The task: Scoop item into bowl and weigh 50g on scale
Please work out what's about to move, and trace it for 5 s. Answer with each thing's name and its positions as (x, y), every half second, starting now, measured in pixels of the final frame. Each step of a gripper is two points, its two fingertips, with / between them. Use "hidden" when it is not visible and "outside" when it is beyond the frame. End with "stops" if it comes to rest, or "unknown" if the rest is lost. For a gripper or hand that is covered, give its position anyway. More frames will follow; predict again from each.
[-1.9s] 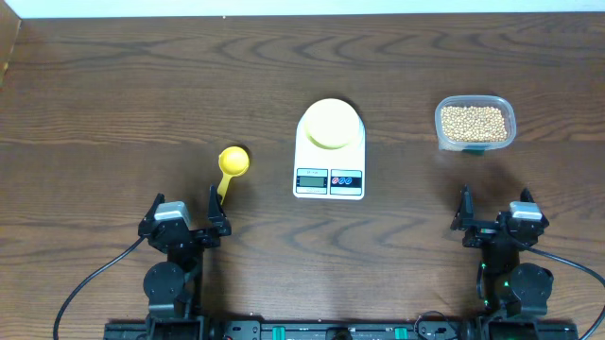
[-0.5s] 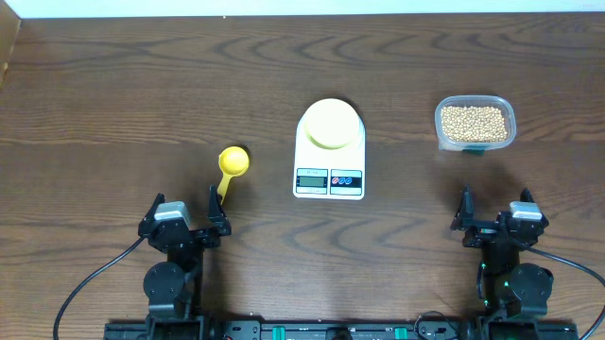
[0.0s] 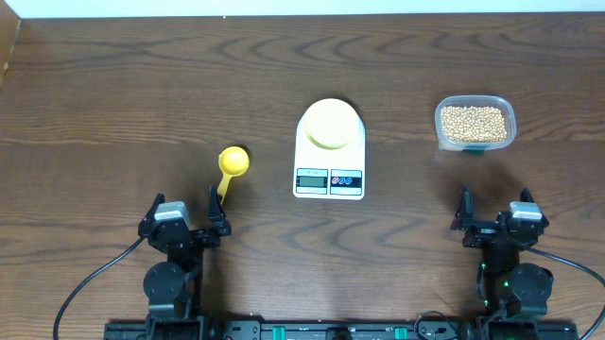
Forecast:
robot's left gripper: (165, 195)/(213, 189) (165, 195)/(213, 189) (165, 195)/(213, 189) (165, 195)/(213, 189) (165, 195)/(213, 189) (168, 198)/(215, 192) (165, 190)/(213, 183) (161, 179)/(210, 171) (160, 172)/(210, 165) (163, 164)/(212, 160) (164, 139)/(213, 142)

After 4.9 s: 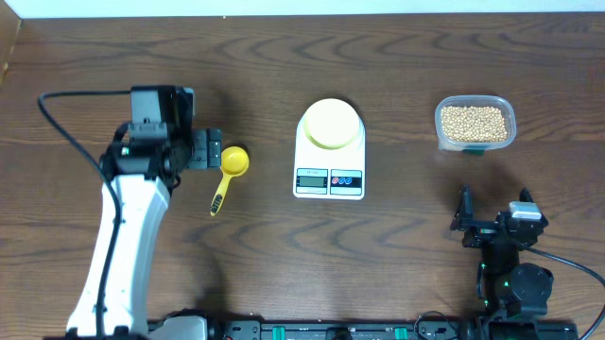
robot's left gripper: (163, 142)/(212, 143) (172, 134)/(216, 144) (177, 134)/(219, 144) (176, 133)/(219, 143) (176, 133)/(218, 143) (178, 135)/(220, 144) (182, 140)/(222, 149) stops

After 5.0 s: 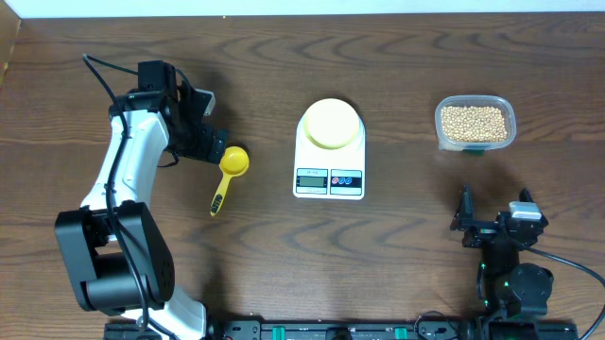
robot's left gripper: (183, 141)/(223, 151) (184, 138)/(223, 150) (194, 132)/(231, 148) (195, 135)/(232, 150) (195, 135)/(232, 151) (197, 141)/(233, 156) (198, 144)/(234, 159) (198, 146)/(234, 161) (198, 146)/(234, 161) (201, 148)/(236, 162) (203, 153)/(238, 166)

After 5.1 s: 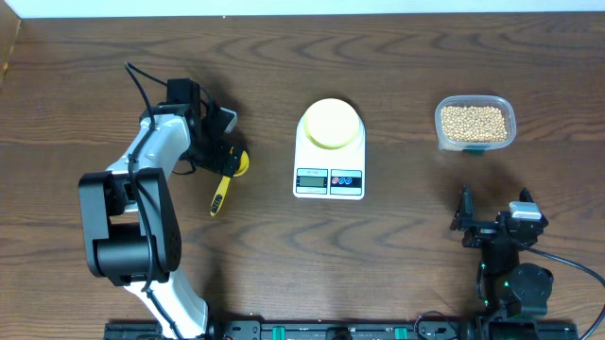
robot's left gripper: (203, 153)/(238, 166) (203, 153)/(238, 167) (203, 153)/(238, 166) (205, 153)/(236, 166) (209, 154)/(232, 164) (213, 156)/(228, 162) (216, 158)/(224, 161) (219, 159)/(221, 160) (219, 159)/(221, 159) (219, 159)/(221, 159) (217, 151)/(218, 152)

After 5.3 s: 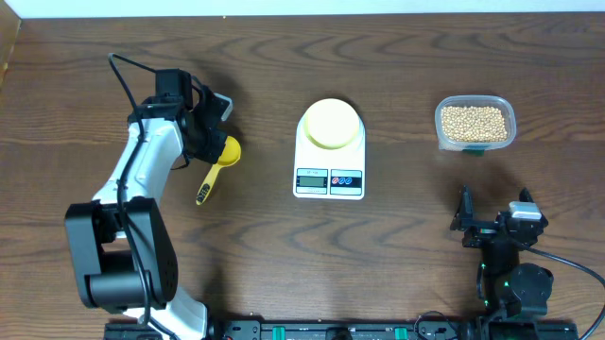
yellow measuring scoop: (219, 162) (217, 154) (220, 148) (223, 142) (227, 133) (227, 131) (217, 109) (212, 99) stops
robot's left gripper: (215, 146)/(216, 146) (209, 135)/(211, 135) (208, 133)/(210, 133) (208, 130)/(210, 129) (209, 130)/(210, 129) (209, 130)/(210, 129) (200, 114)/(201, 112) (196, 106)/(196, 105) stops

